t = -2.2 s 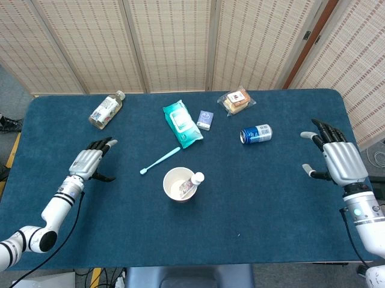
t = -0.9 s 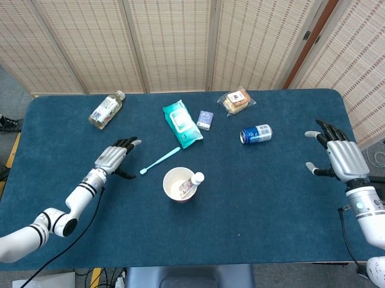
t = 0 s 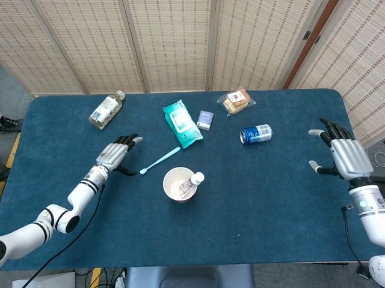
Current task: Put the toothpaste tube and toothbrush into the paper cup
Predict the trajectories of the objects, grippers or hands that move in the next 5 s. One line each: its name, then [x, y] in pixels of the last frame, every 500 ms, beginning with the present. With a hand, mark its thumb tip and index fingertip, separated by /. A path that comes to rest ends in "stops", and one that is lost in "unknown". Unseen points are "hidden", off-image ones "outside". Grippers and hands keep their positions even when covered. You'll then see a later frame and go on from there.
left robot hand: [137, 173]/[143, 139] [139, 172]/[145, 136] [142, 171]/[147, 136] [144, 168]/[149, 134] [147, 170]/[153, 136] [150, 173]/[156, 140] [148, 172]/[154, 140] [146, 170]/[151, 137] [144, 169]/[149, 136] [143, 168]/[148, 136] [140, 166]/[144, 134]

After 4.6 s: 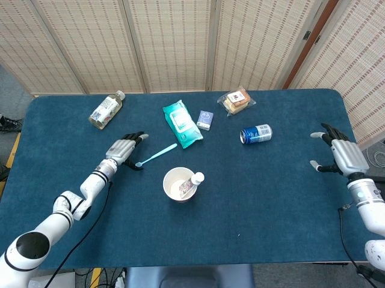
left robot hand: [143, 168]/[148, 136] [140, 166]/[143, 133] [134, 158]/[136, 126] [138, 159]/[139, 127] [140, 160]/[139, 144] [140, 161]/[140, 151] [139, 163]/[140, 152] [138, 163]/[138, 154] [138, 163]/[137, 156] [138, 162]/[135, 156] [135, 162]/[132, 157]

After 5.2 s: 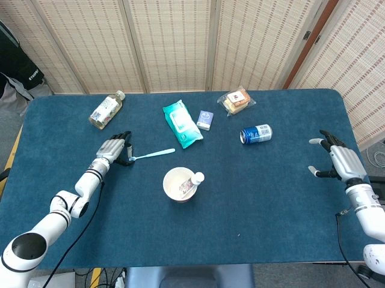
light blue toothbrush: [152, 155] [141, 154] [129, 157] stops
left robot hand: [134, 161]/[131, 157] [122, 163]/[119, 158] [106, 167]/[109, 147] [117, 154]/[119, 134] [127, 157]/[128, 133] [133, 160]/[134, 134] [131, 162]/[132, 136] [127, 162]/[127, 136] [122, 162]/[122, 135] [122, 160]/[122, 138] [126, 158]/[127, 149]

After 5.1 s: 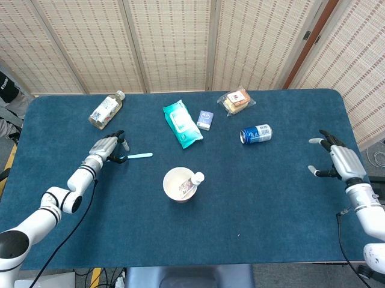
light blue toothbrush: [129, 157] [129, 157] [129, 157] [129, 157] [129, 157] [128, 159] [128, 160] [128, 160] [129, 158] [127, 155] [123, 150]
left robot hand: [127, 157]/[128, 150] [128, 158]/[129, 152] [129, 161]/[130, 152] [129, 162]/[131, 152] [129, 163]/[131, 154] [129, 163]/[128, 157] [129, 163]/[128, 158] [129, 163]/[127, 158] [129, 161]/[127, 156] [127, 158]/[125, 153] [122, 154]/[120, 149]

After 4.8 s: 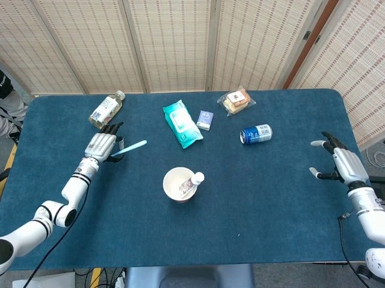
light blue toothbrush: [124, 151] [120, 149] [126, 153] [135, 158] [149, 161] [168, 168] [182, 168] [191, 172] [195, 174] stops
left robot hand: [123, 155]/[122, 149] [119, 154]/[117, 148] [125, 158]/[123, 152] [135, 162]/[133, 156] [149, 165]/[147, 159] [166, 172]/[165, 166] [181, 172]/[180, 166] [190, 176]/[189, 170] [193, 178]/[192, 173] stops
right robot hand: [310, 168]/[311, 143] [309, 166]/[310, 140] [310, 169]/[311, 141] [311, 169]/[311, 141] [314, 165]/[316, 135] [318, 165]/[319, 135] [323, 167]/[325, 137] [326, 170]/[328, 141] [327, 172]/[329, 144] stops

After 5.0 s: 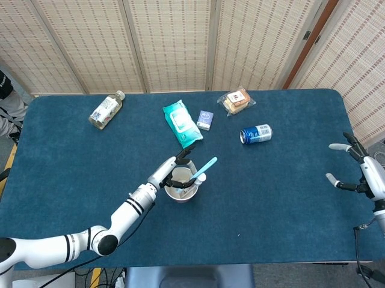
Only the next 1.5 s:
light blue toothbrush: [196, 175] [189, 177] stops
left robot hand: [196, 179]/[195, 173] [187, 175]/[193, 165] [176, 173]/[184, 157] [141, 170]/[149, 153]
right robot hand: [327, 175]/[330, 146] [323, 175]/[325, 146] [320, 174]/[321, 146] [318, 174]/[319, 146]

